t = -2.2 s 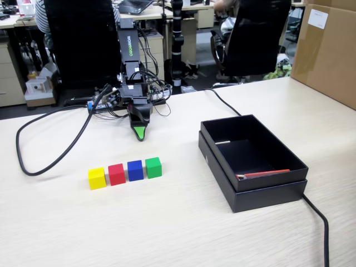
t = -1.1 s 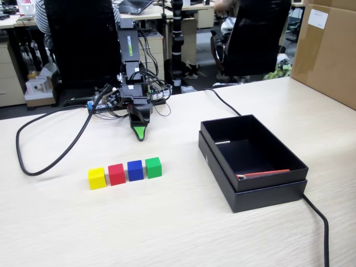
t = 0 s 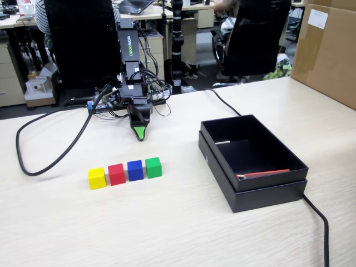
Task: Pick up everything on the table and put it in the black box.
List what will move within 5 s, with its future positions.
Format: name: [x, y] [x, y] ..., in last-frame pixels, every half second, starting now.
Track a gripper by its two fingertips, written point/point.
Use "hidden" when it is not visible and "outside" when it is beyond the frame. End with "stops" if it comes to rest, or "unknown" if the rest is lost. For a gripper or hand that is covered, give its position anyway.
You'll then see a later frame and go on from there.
green cube: [154, 167] [154, 167] [154, 167] [154, 167] [154, 167] [154, 167] [153, 167] [160, 157] [194, 136] [222, 137] [225, 144]
black gripper: [141, 140]/[146, 123] [141, 140]/[146, 123] [141, 140]/[146, 123] [141, 136]/[145, 131] [147, 135]/[152, 140] [150, 152]/[156, 162] [152, 164]/[157, 174] [159, 156]/[163, 164] [191, 135]/[203, 141] [215, 133]/[231, 136] [205, 131]/[223, 130]

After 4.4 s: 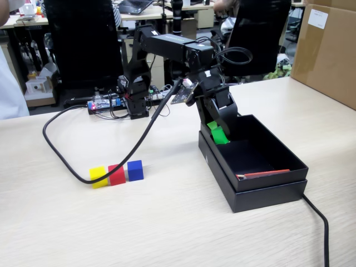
green cube: [221, 135] [225, 142] [228, 149] [232, 156] stops
blue cube: [135, 170] [135, 170] [135, 170] [135, 170] [135, 170] [135, 170] [134, 170] [154, 150] [195, 120] [217, 123] [223, 139]
black gripper: [216, 133]/[233, 137] [207, 132]/[224, 131] [198, 130]/[216, 125] [189, 128]/[207, 119] [159, 144]/[168, 147] [135, 159]/[137, 172] [133, 168]/[135, 179] [151, 151]/[156, 159] [192, 124]/[203, 126] [214, 125]/[227, 125] [219, 138]/[231, 139]

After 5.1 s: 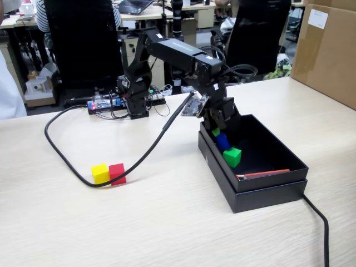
blue cube: [224, 141] [225, 142] [217, 148] stops
red cube: [117, 174] [117, 174] [117, 174] [117, 174] [117, 174] [117, 174] [131, 164] [170, 154] [210, 144] [229, 143] [232, 145]
black gripper: [220, 140]/[232, 141] [219, 139]/[244, 135] [176, 127]/[193, 122] [129, 145]/[134, 152] [118, 163]/[119, 176] [116, 171]/[116, 183] [130, 166]/[131, 175] [167, 155]/[175, 160] [205, 144]/[218, 146] [220, 139]/[242, 138] [167, 142]/[183, 141]

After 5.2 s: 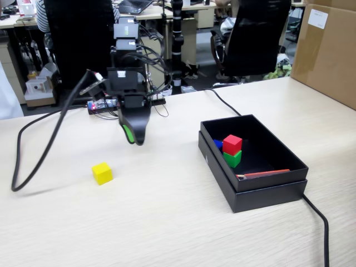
yellow cube: [102, 174] [102, 174] [102, 174] [138, 156] [182, 135] [227, 113] [235, 133] [242, 148] [244, 149] stops
black gripper: [132, 143]/[140, 145] [120, 154]/[124, 161] [108, 164]/[108, 177] [139, 153]/[143, 162] [180, 136]/[190, 139] [222, 118]/[237, 116] [227, 129]/[243, 127] [224, 137]/[241, 136] [193, 135]/[205, 131] [162, 132]/[168, 126] [147, 135]/[152, 123]

